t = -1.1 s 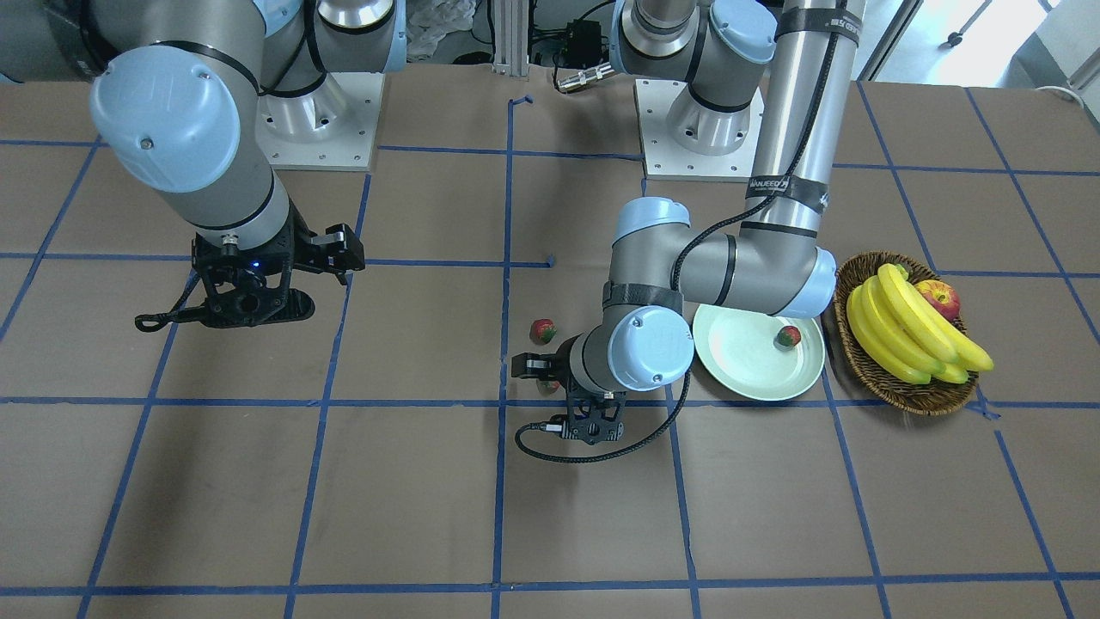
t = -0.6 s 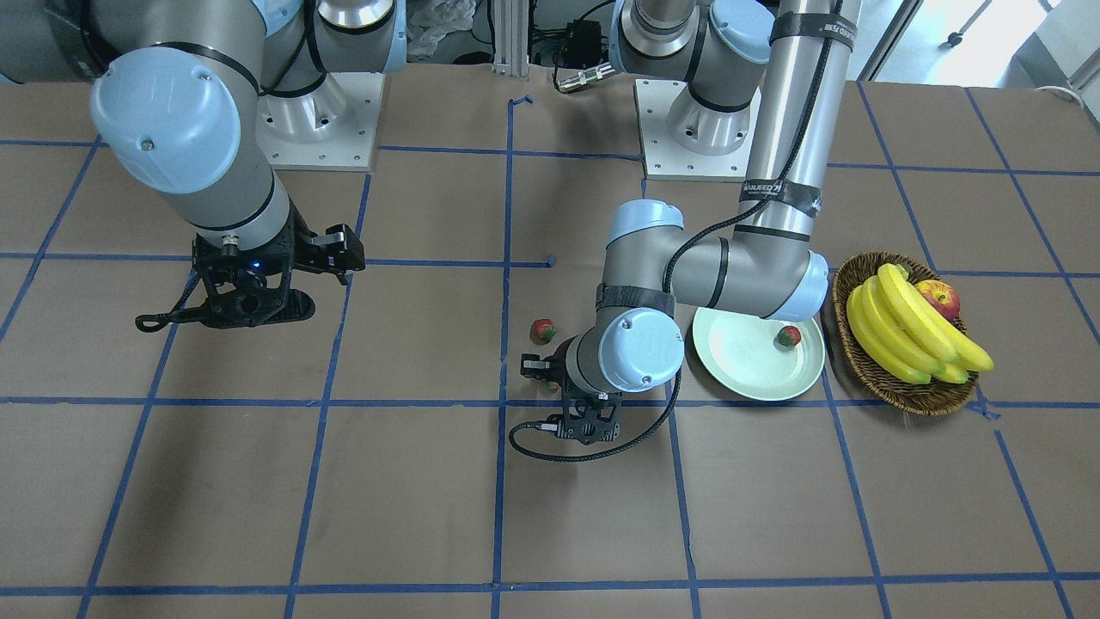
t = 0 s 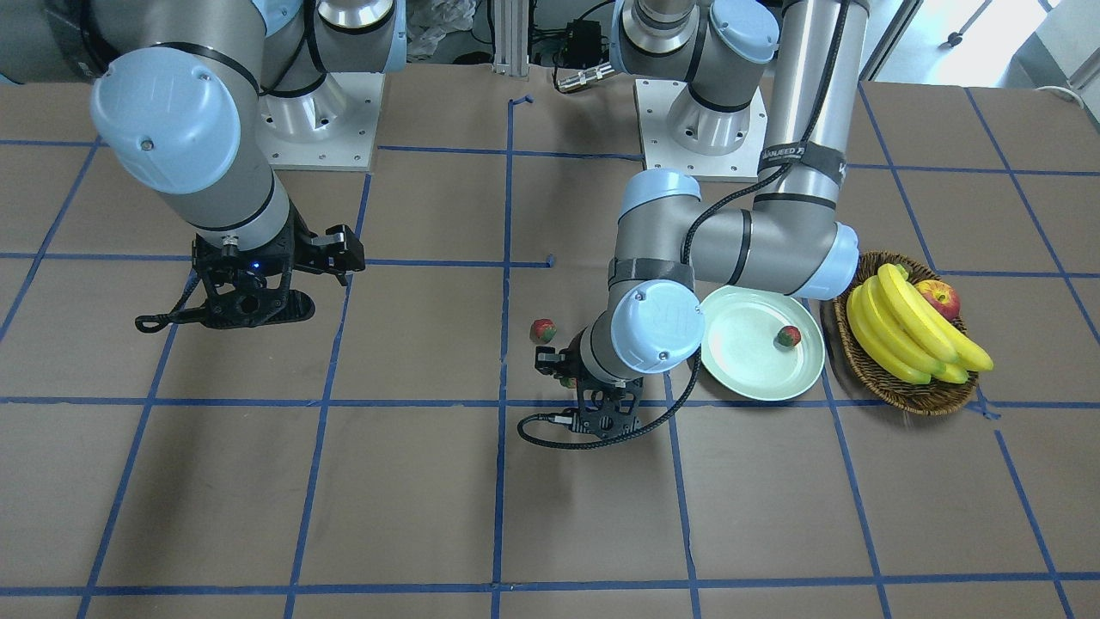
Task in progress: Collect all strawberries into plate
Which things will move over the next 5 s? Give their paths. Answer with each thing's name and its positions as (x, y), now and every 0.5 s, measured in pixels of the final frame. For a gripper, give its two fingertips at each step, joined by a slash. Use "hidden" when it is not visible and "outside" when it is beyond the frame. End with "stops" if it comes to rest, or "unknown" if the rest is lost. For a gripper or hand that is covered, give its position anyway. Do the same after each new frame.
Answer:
robot's left gripper: (583, 374)/(558, 372) (696, 369)/(672, 364) (780, 345)/(755, 337) (795, 341)/(736, 327) (712, 346)/(652, 337) (606, 316)/(549, 315) (574, 311)/(520, 313) (564, 320)/(520, 321) (549, 324)/(530, 324) (586, 331)/(566, 331) (687, 325)/(667, 324)

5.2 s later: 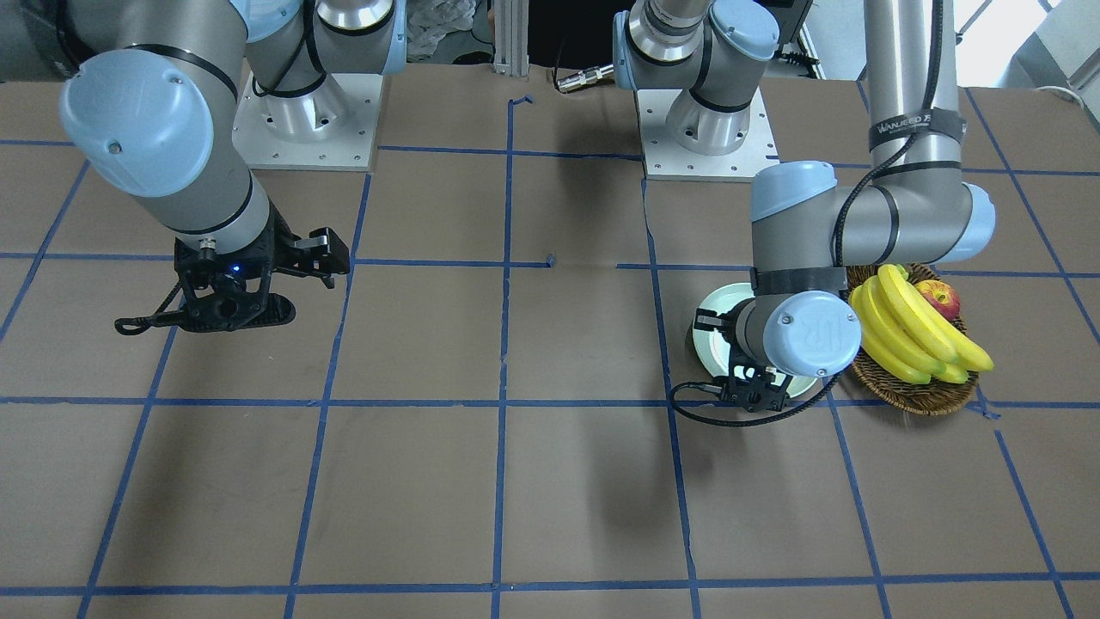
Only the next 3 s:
robot's left gripper: (737, 326)/(717, 322) (770, 321)/(747, 317) (805, 338)/(740, 329) (808, 329)/(733, 332) (786, 289)/(706, 292) (749, 264)/(670, 263) (761, 230)/(681, 231)
robot's right gripper: (329, 283)/(248, 290) (329, 283)/(248, 290) (328, 283)/(247, 290) (322, 282)/(238, 289) (316, 259)/(227, 264) stops

